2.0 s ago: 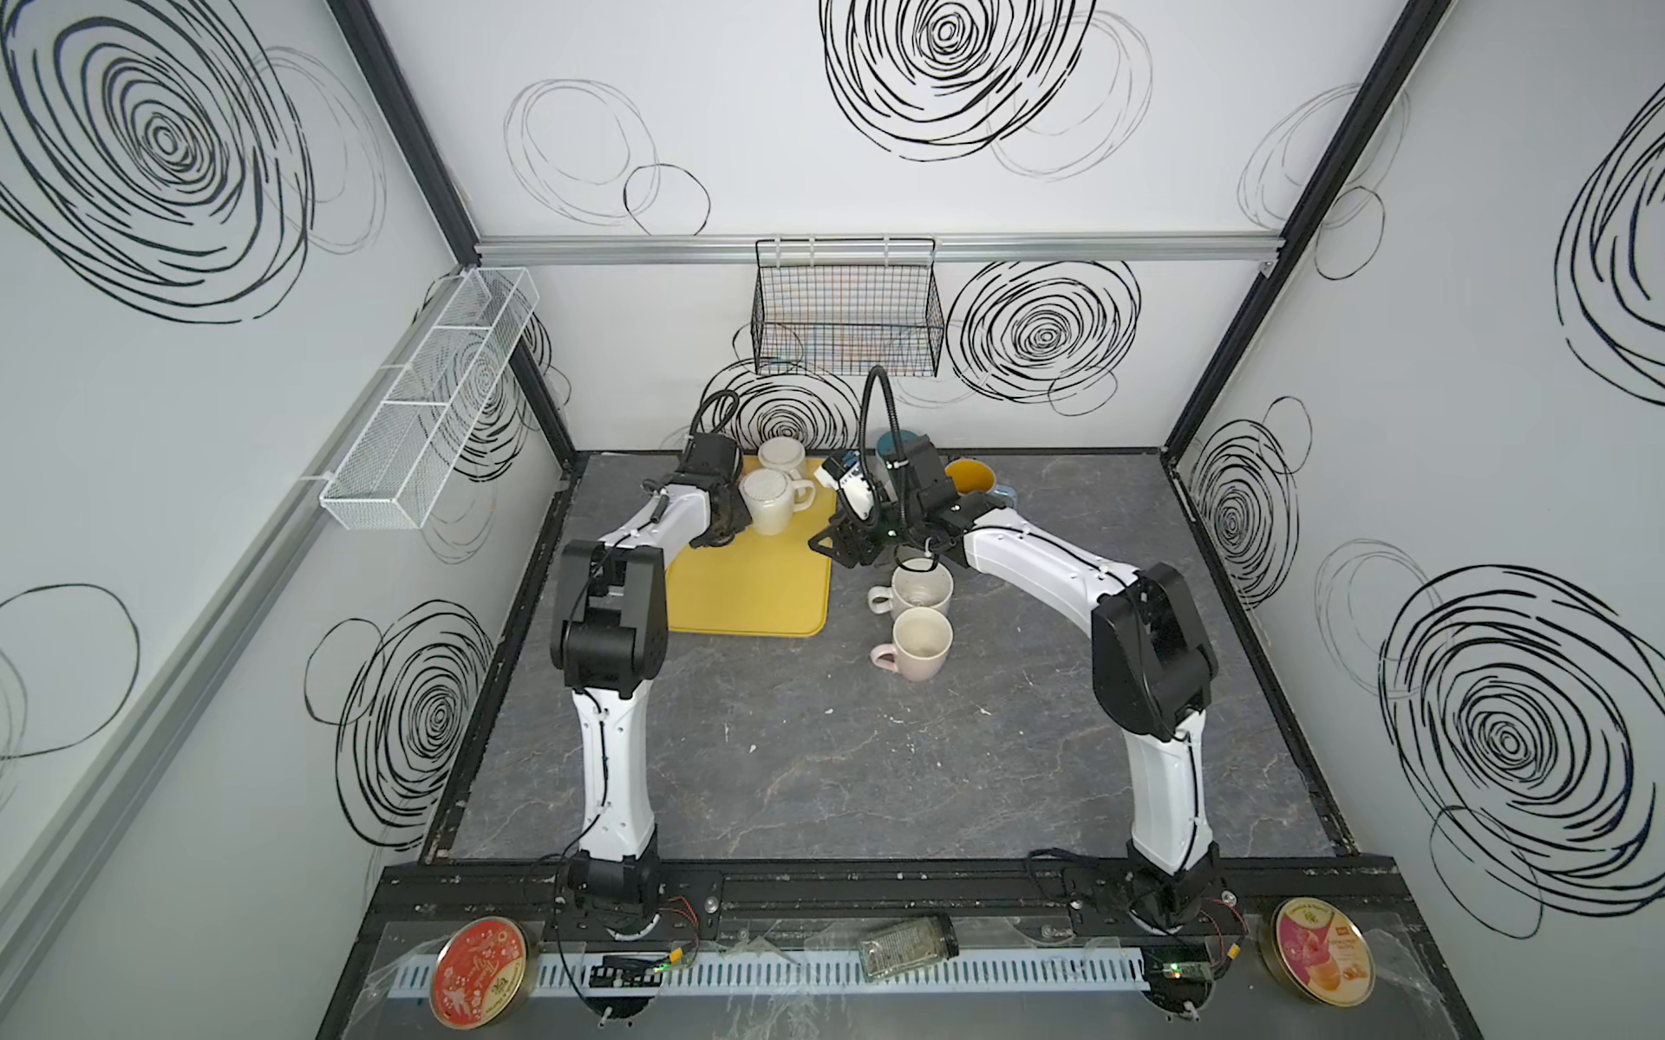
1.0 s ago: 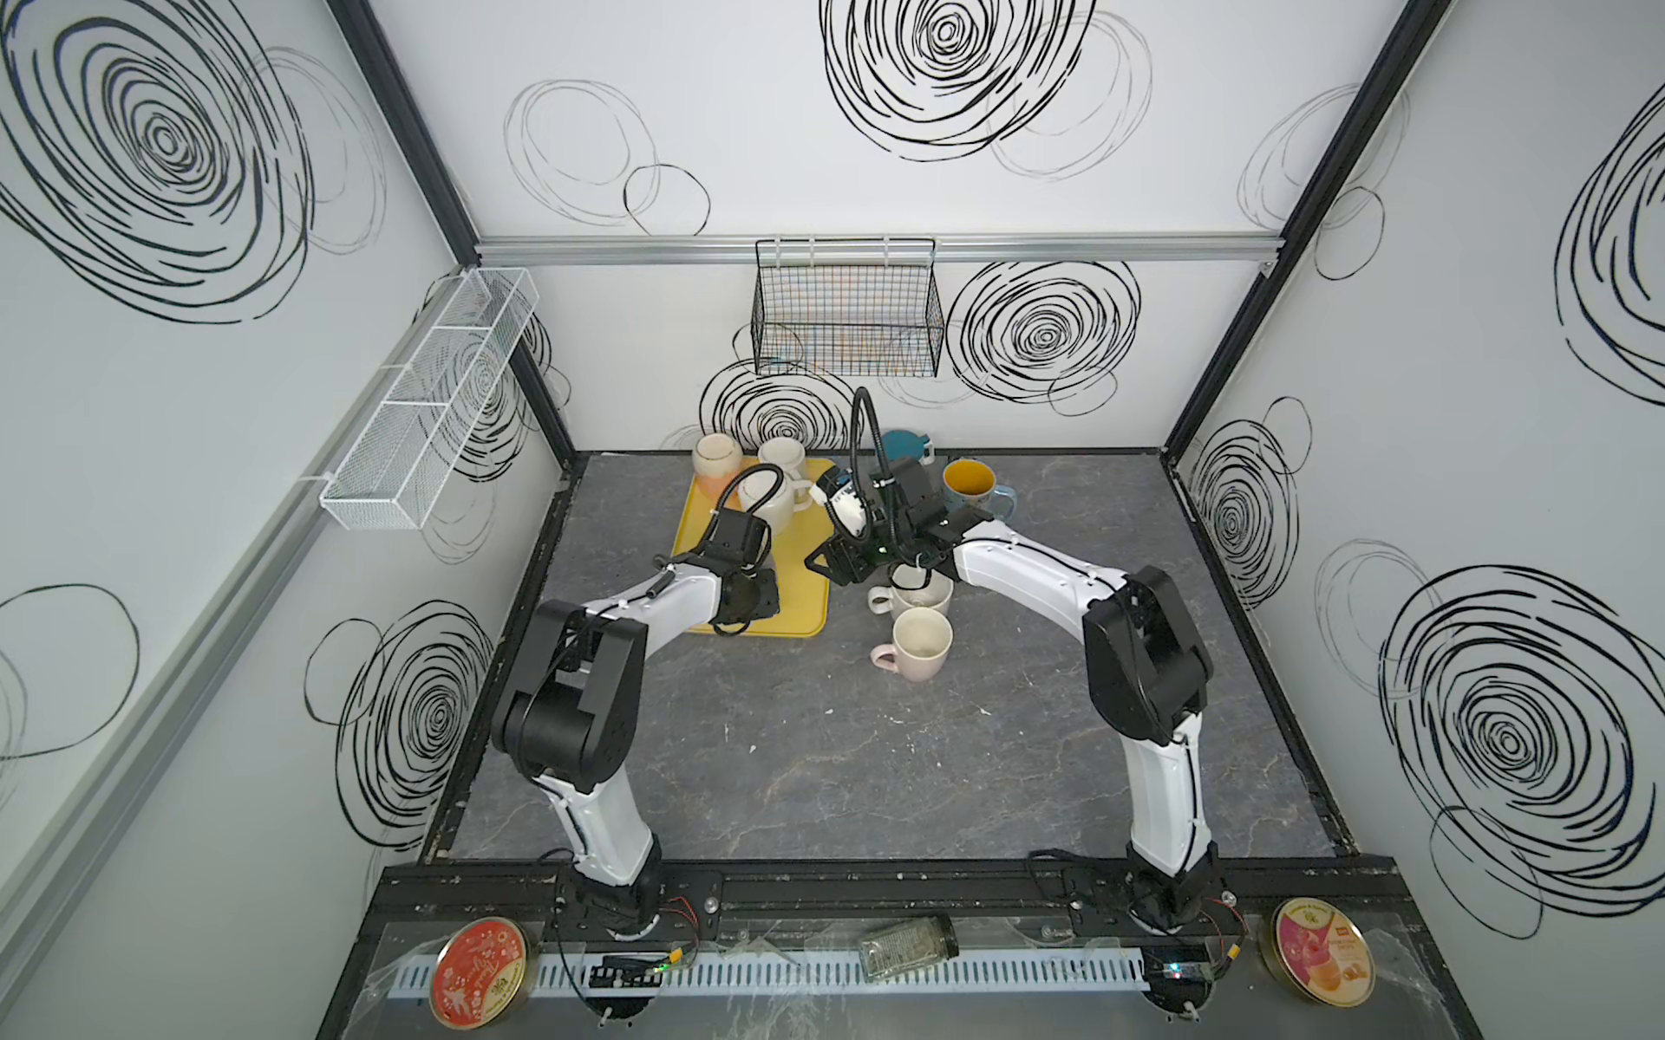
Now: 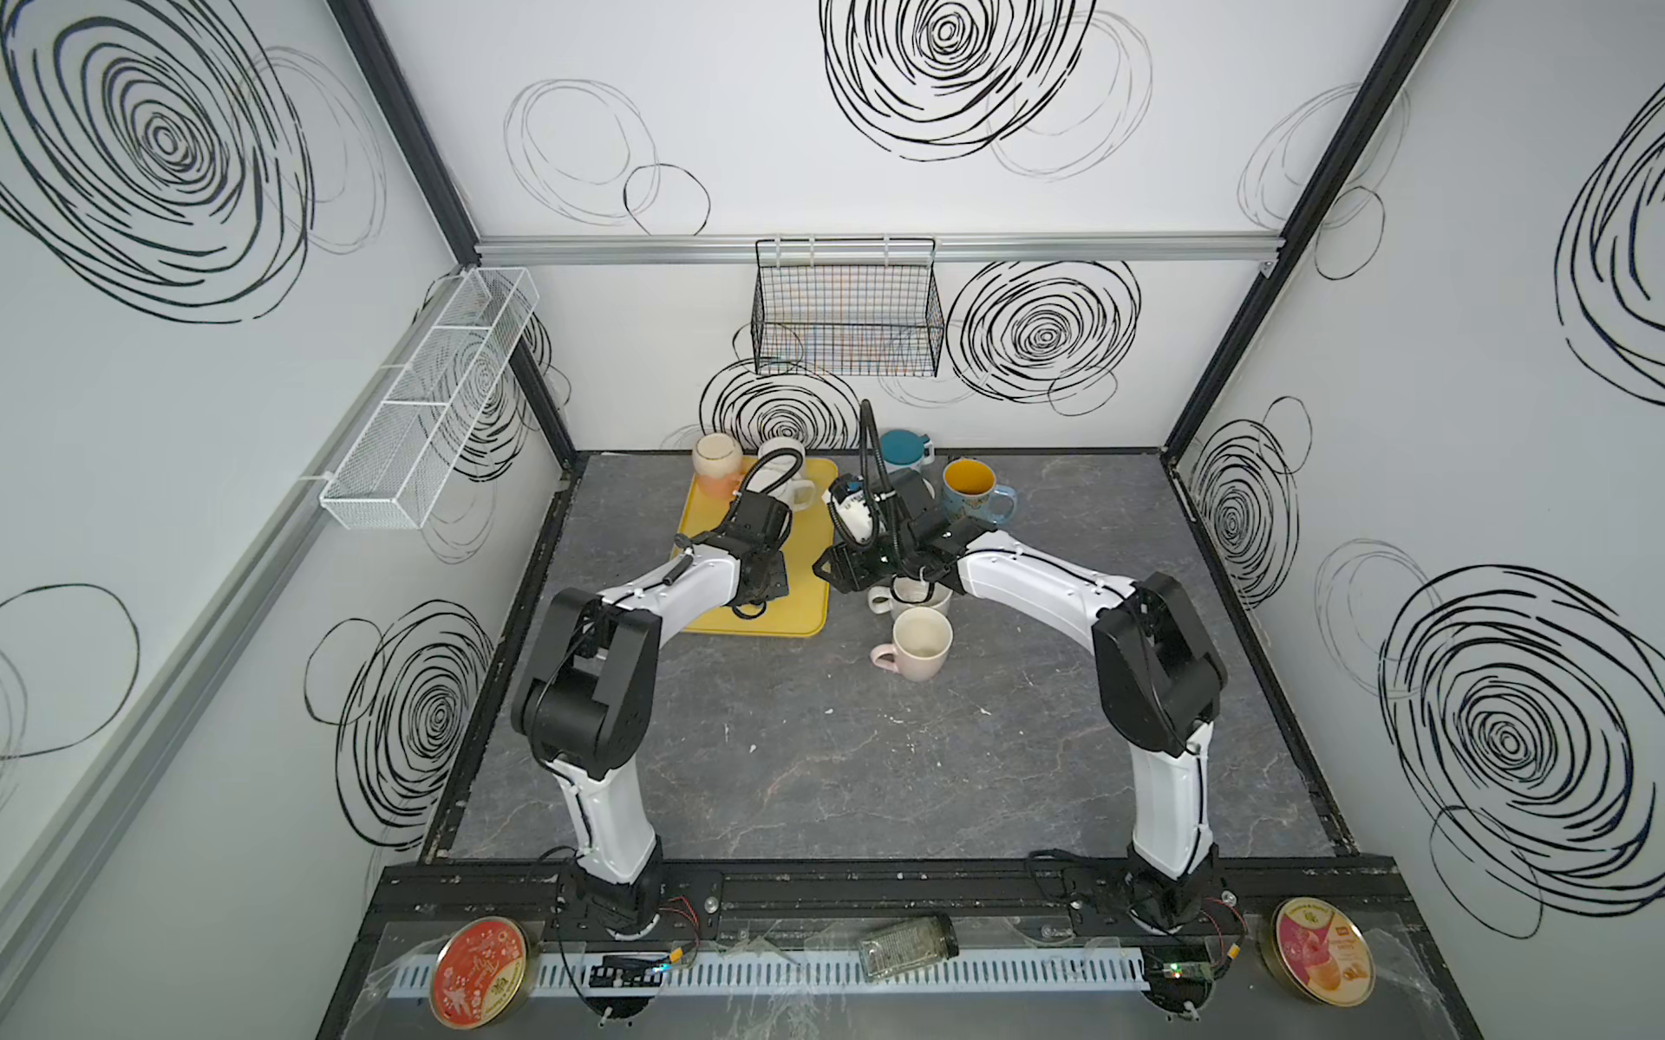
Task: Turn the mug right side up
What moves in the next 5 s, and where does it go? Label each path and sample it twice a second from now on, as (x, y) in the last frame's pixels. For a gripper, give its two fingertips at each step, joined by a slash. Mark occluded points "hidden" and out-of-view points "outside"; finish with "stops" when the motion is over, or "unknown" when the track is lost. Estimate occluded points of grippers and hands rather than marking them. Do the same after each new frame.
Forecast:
gray mug with cream interior: hidden hidden (758, 539) (747, 498) (729, 454) (722, 432) (734, 430) (769, 432) (837, 432) (905, 432) (966, 450)
robot's left gripper: (752, 585)/(760, 584) (752, 589)/(759, 588) (752, 572)/(759, 570) (745, 526)/(751, 524) (740, 488)/(744, 487) (734, 470)/(736, 470) (755, 475)/(757, 475) (761, 478)/(763, 479) (765, 493)/(773, 495) (769, 499)/(781, 498) (773, 507)/(792, 498)
robot's right gripper: (817, 570)/(841, 555) (826, 566)/(852, 554) (831, 546)/(855, 537) (825, 518)/(845, 510) (816, 496)/(826, 492) (796, 498)/(797, 491) (774, 486)/(773, 476) (772, 479)/(771, 477) (818, 463)/(819, 460) (923, 460)/(928, 455) (991, 484)/(996, 478)

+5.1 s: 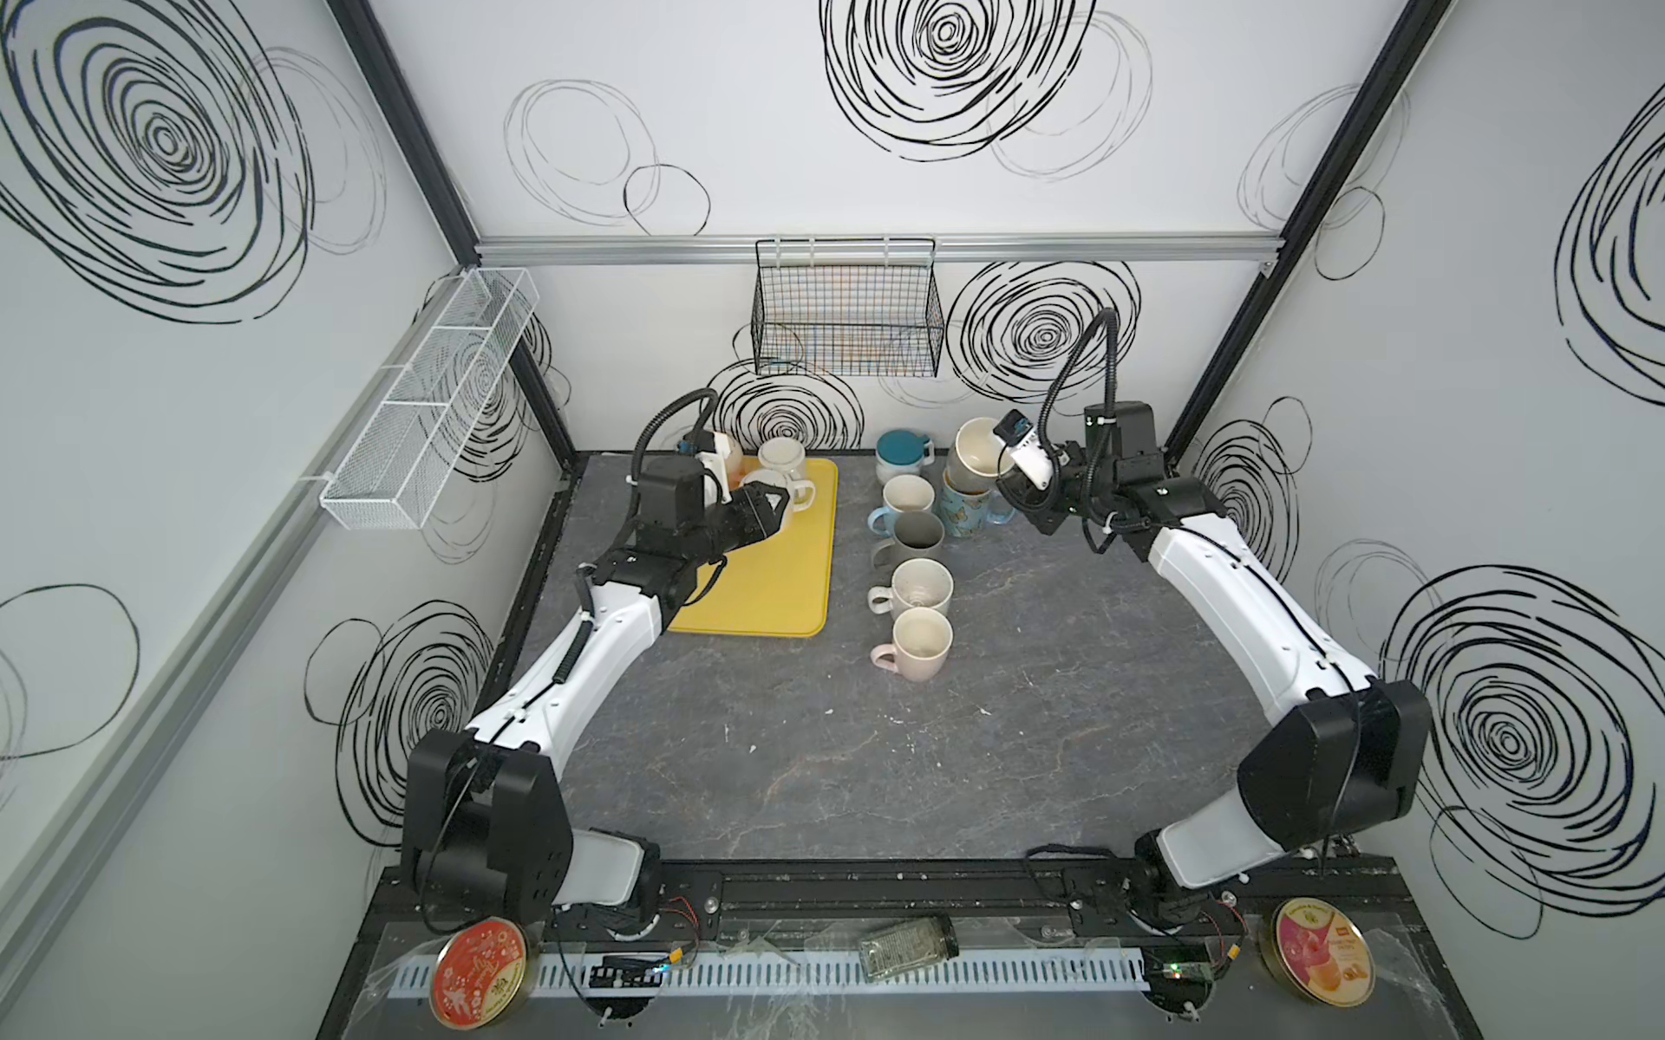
gray mug with cream interior: (978, 455) (988, 516) (982, 538) (974, 537) stops
wide white mug: (770, 499) (770, 499) (770, 499) (770, 499) (770, 499) (770, 499) (772, 507) (775, 517) (772, 552) (768, 586) (769, 582)
robot's left gripper: (767, 503)/(788, 495) (765, 524)/(789, 517) (755, 550)/(780, 543) (753, 551)/(779, 544) (745, 535)/(775, 528) (733, 484)/(764, 478) (753, 462)/(781, 457) (758, 481)/(786, 481) (751, 539)/(779, 540) (715, 552)/(748, 550) (737, 621)/(756, 614)
robot's right gripper: (1002, 481)/(1006, 476) (1025, 532)/(1029, 527) (1007, 556)/(1011, 551) (991, 553)/(1000, 540) (998, 528)/(1014, 507) (968, 500)/(991, 480) (874, 511)/(894, 493) (861, 504)/(881, 488) (823, 520)/(842, 503) (799, 549)/(812, 538) (783, 599)/(794, 589)

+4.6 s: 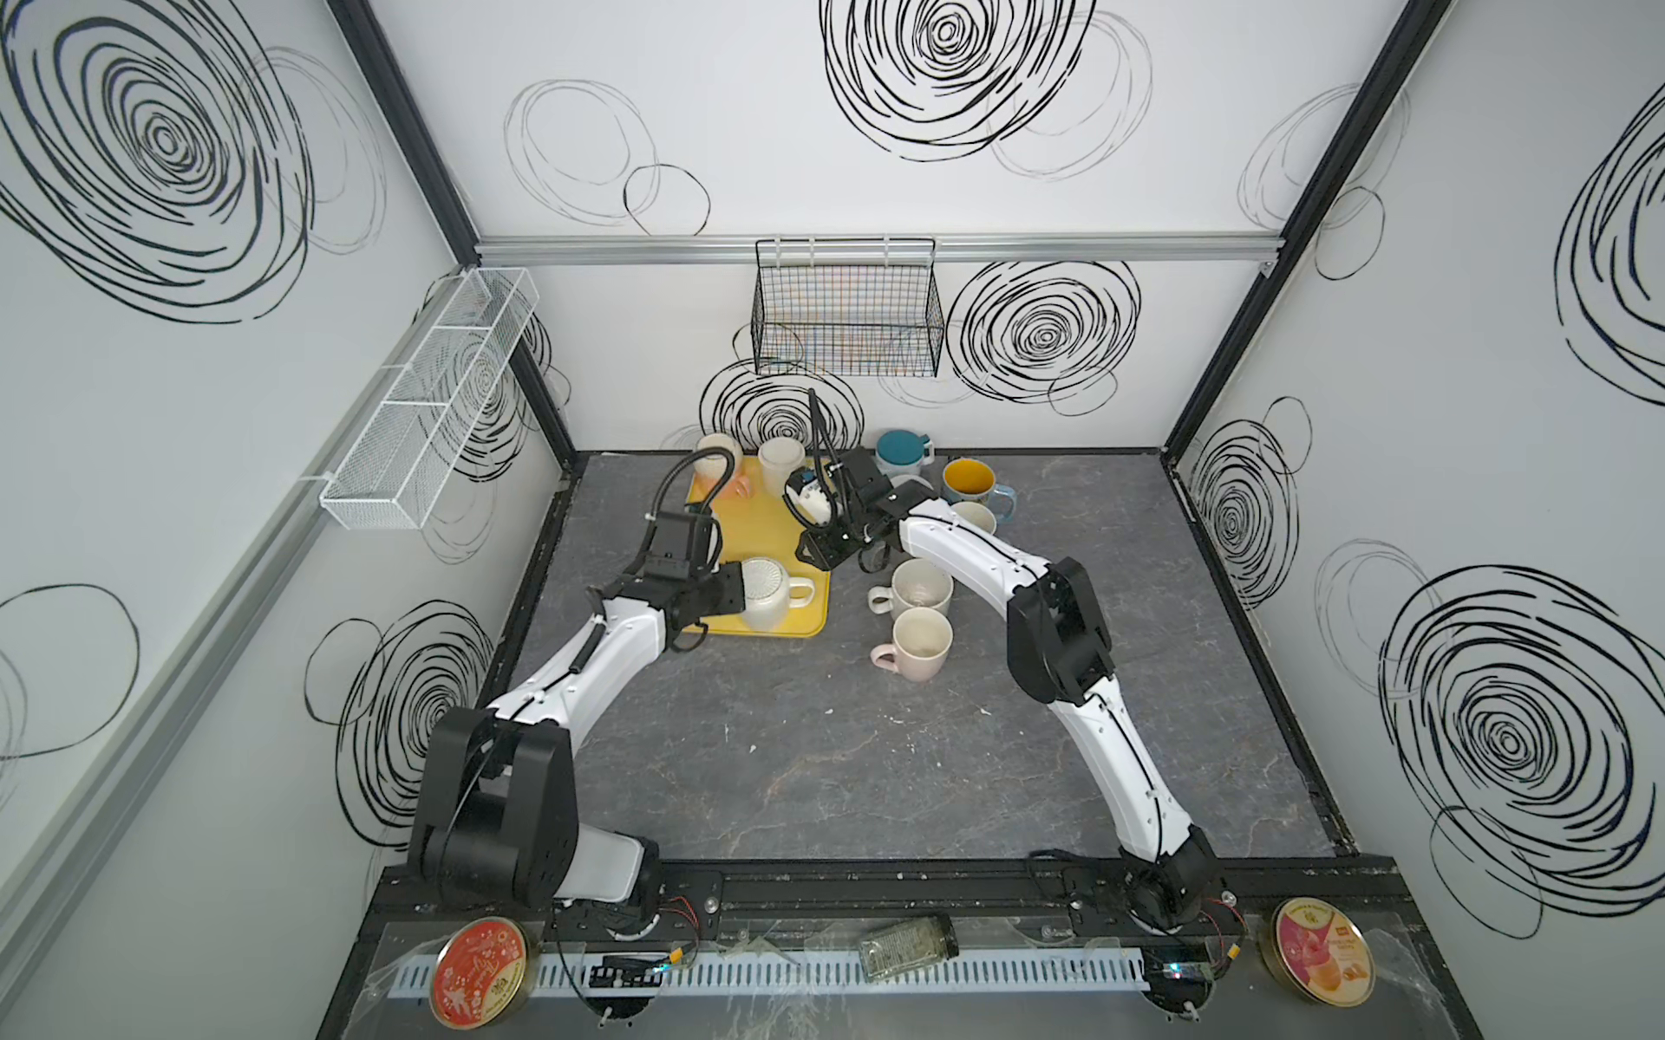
wide white mug: (767, 593) (769, 579) (771, 565) (775, 550) (777, 540) (767, 528) (756, 518) (750, 517) (737, 527) (731, 524) (731, 450)
robot's left gripper: (714, 588)/(743, 584) (738, 608)/(760, 600) (731, 575)/(757, 567) (738, 557)/(766, 556) (740, 564)/(762, 565) (751, 554)/(764, 555) (737, 558)/(757, 558) (743, 544)/(750, 543) (731, 560)/(739, 559) (726, 555)/(732, 551) (727, 490)/(731, 488)
robot's right gripper: (797, 557)/(810, 547) (778, 603)/(789, 593) (779, 611)/(791, 600) (791, 581)/(805, 569) (803, 575)/(816, 564) (803, 571)/(816, 560) (804, 571)/(817, 560) (806, 580)/(821, 570) (824, 564)/(845, 554) (829, 542)/(850, 532) (825, 498)/(841, 487)

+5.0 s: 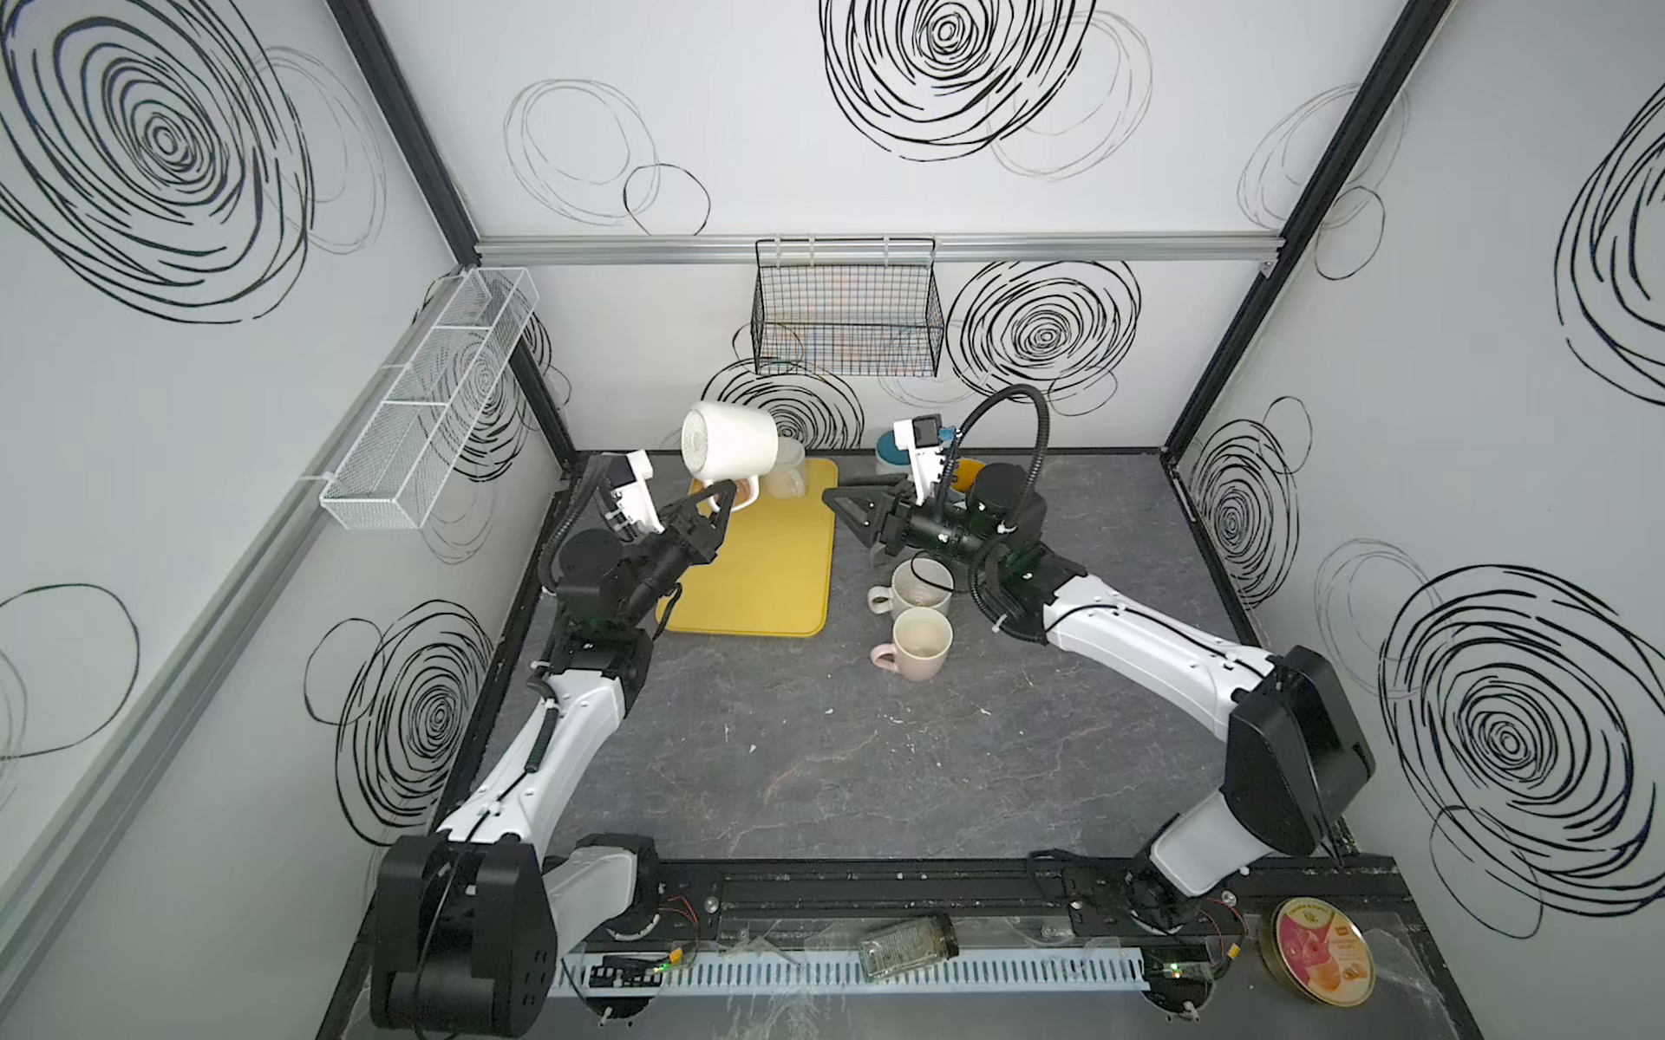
wide white mug: (731, 445) (749, 421) (777, 429) (790, 436) (805, 446) (850, 459) (901, 477) (941, 508) (977, 547) (994, 579) (983, 592)
robot's left gripper: (726, 485)/(730, 484) (746, 469)/(749, 470) (778, 480)/(781, 481) (780, 483)/(784, 485) (780, 499)/(792, 503) (776, 505)/(791, 511) (785, 534)/(803, 535) (784, 560)/(804, 557) stops
robot's right gripper: (824, 497)/(838, 486) (793, 503)/(794, 489) (787, 499)/(786, 488) (794, 488)/(793, 484) (811, 496)/(811, 492) (872, 493)/(875, 488) (927, 507)/(933, 500) (971, 536)/(977, 528) (1023, 568)/(1029, 560) (1029, 600)/(1035, 592) (1014, 601)/(1018, 593)

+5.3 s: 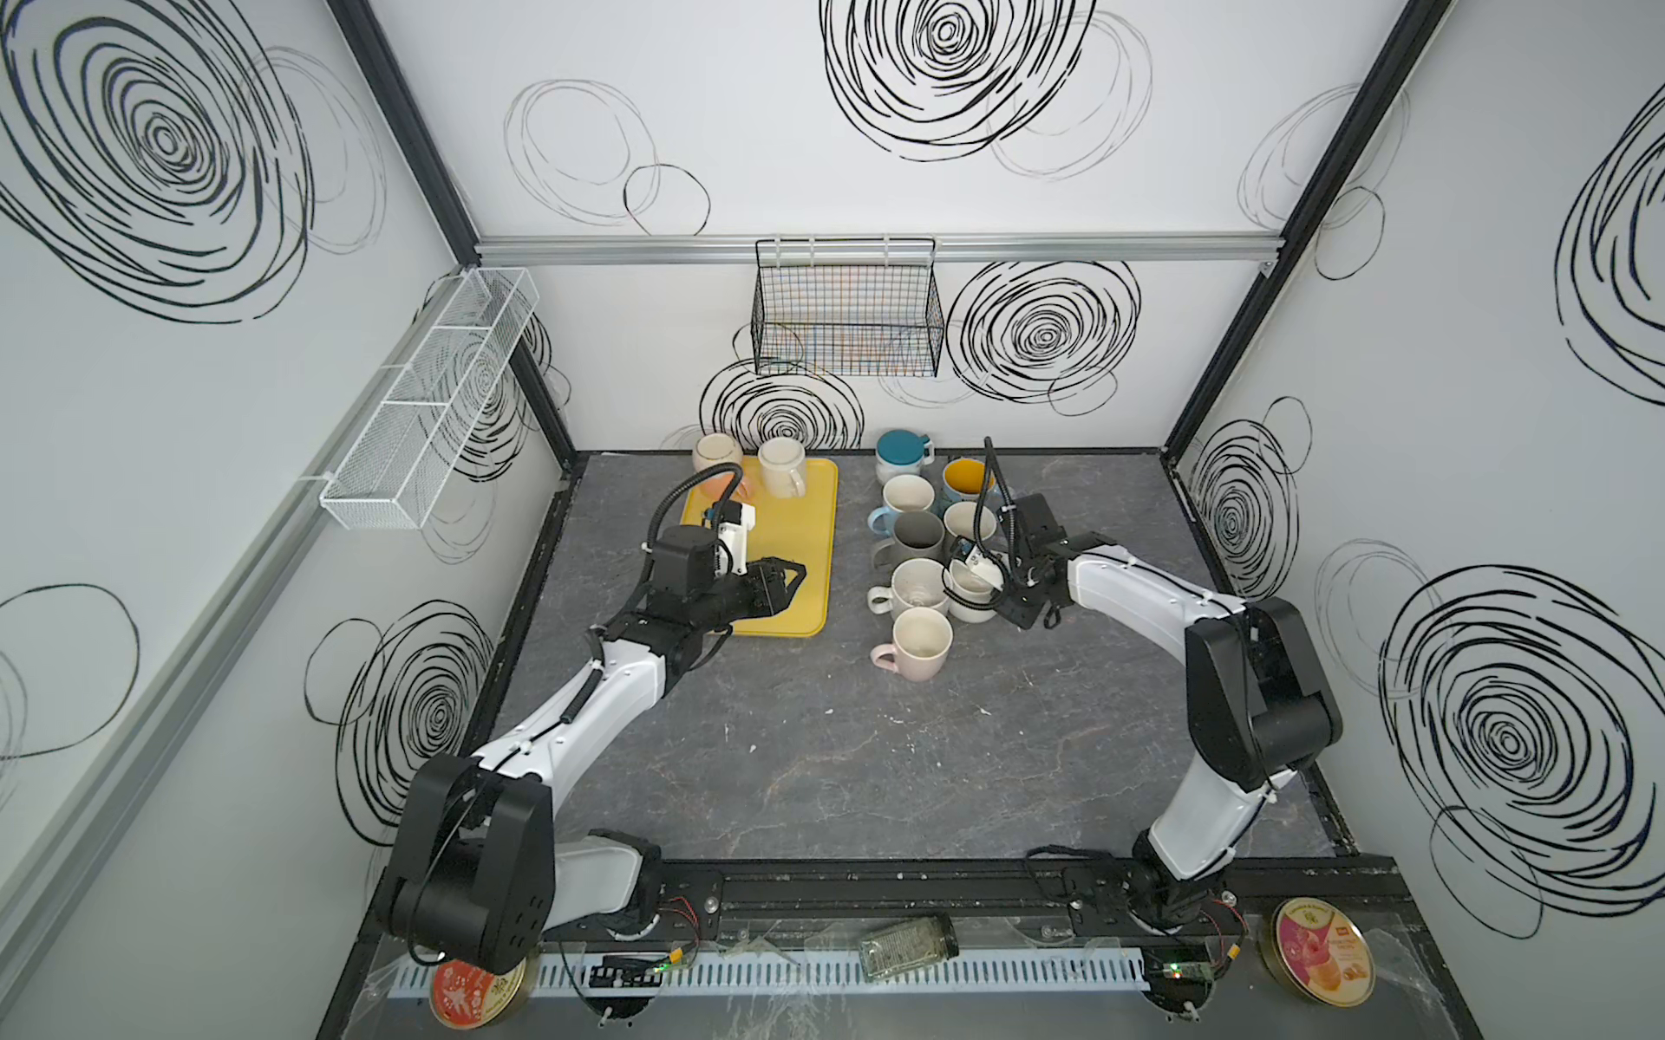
cream mug with red interior: (783, 465) (783, 465) (783, 465) (783, 465) (783, 465) (782, 465) (777, 472) (771, 484) (760, 528) hidden (738, 558)
robot's left gripper: (784, 574)/(804, 570) (778, 579)/(799, 575) (750, 521)/(782, 515) (766, 510)/(799, 504) (790, 479)/(820, 472) (789, 478)/(816, 470) (792, 485)/(803, 481) (789, 501)/(796, 499) (767, 568)/(775, 567) (732, 598)/(755, 592) (729, 582)/(749, 576)
robot's right gripper: (1005, 600)/(1009, 592) (1000, 597)/(1012, 574) (994, 551)/(1016, 523) (895, 527)/(921, 509) (865, 529)/(888, 518) (854, 521)/(876, 511) (862, 519)/(882, 510) (863, 523)/(882, 513) (831, 536)/(850, 525) (799, 567)/(818, 556) (797, 568)/(817, 558)

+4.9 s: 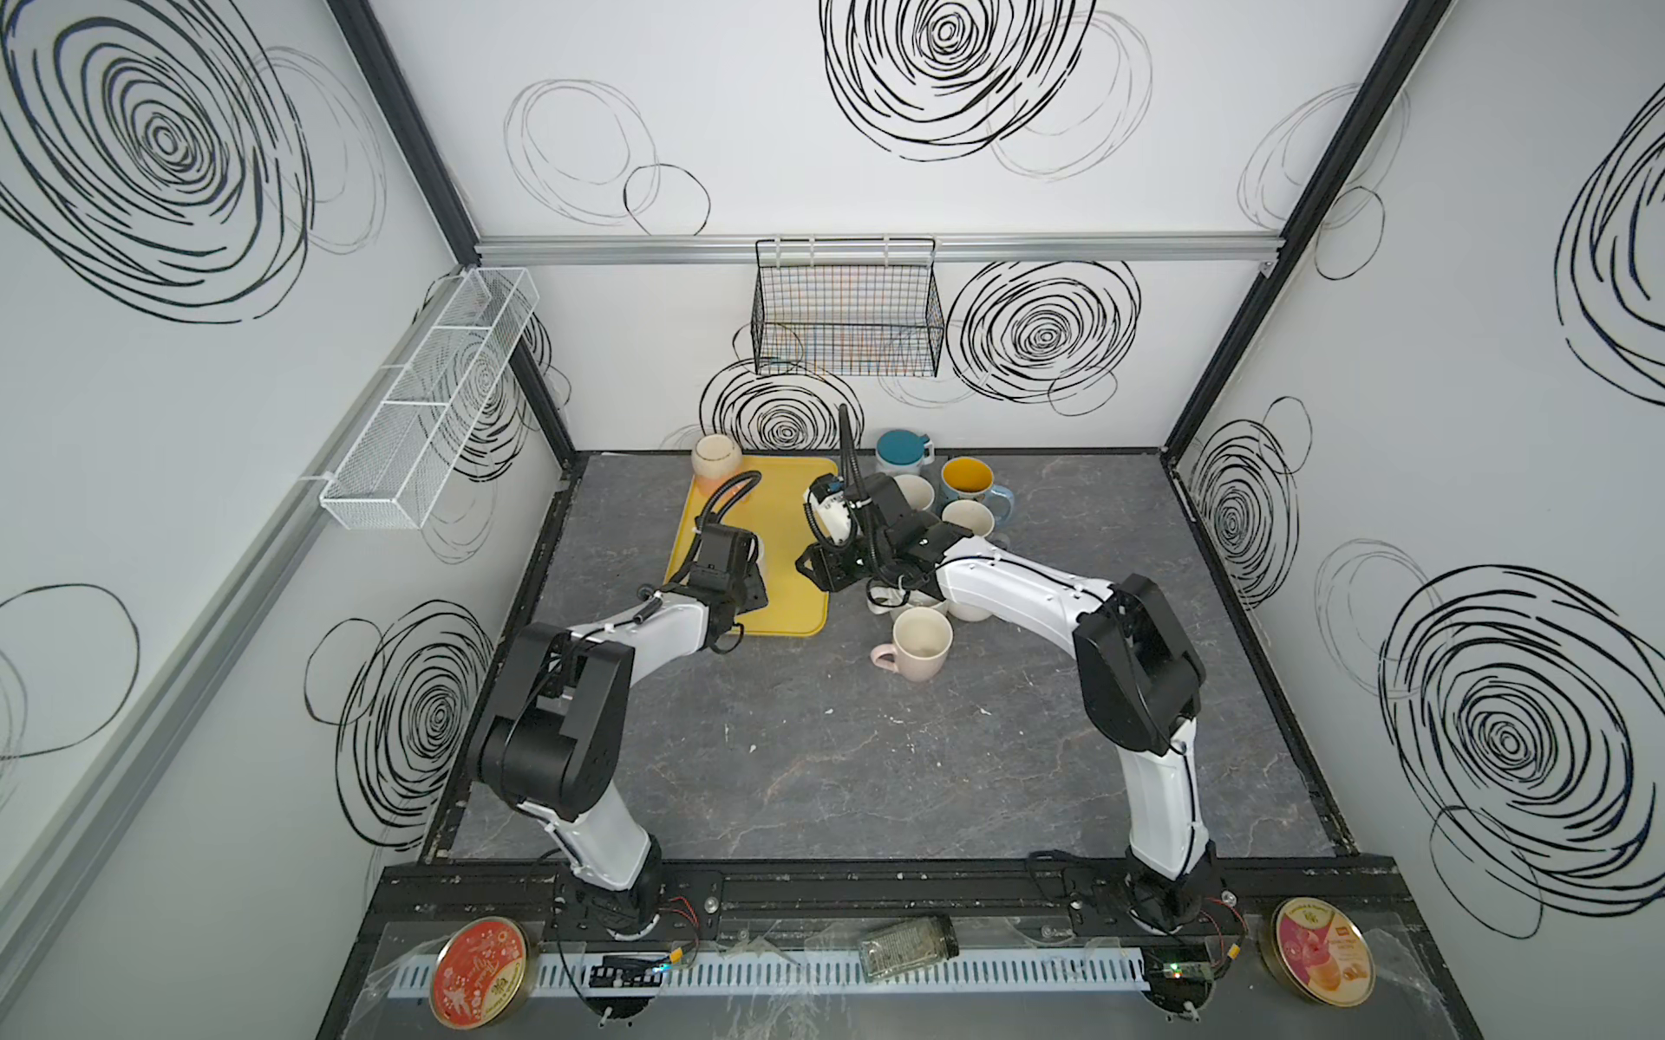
cream mug with red interior: (739, 559) (737, 552) (726, 541) (715, 478) (723, 424) (734, 408) (753, 408) (754, 408) (752, 424) (827, 445) (937, 528)
robot's left gripper: (725, 588)/(750, 581) (737, 579)/(745, 577) (723, 576)/(730, 572) (713, 509)/(719, 505) (718, 460)/(721, 458) (731, 449)/(733, 448) (751, 452)/(752, 451) (751, 452)/(752, 452) (751, 469)/(755, 469) (747, 503)/(758, 504) (761, 542)/(774, 540)
robot's right gripper: (797, 567)/(817, 556) (797, 569)/(817, 558) (800, 574)/(820, 564) (810, 516)/(829, 507) (796, 482)/(806, 476) (767, 483)/(771, 481) (763, 465)/(762, 464) (766, 455)/(764, 455) (768, 470)/(766, 469) (842, 487)/(846, 483) (966, 557)/(972, 549)

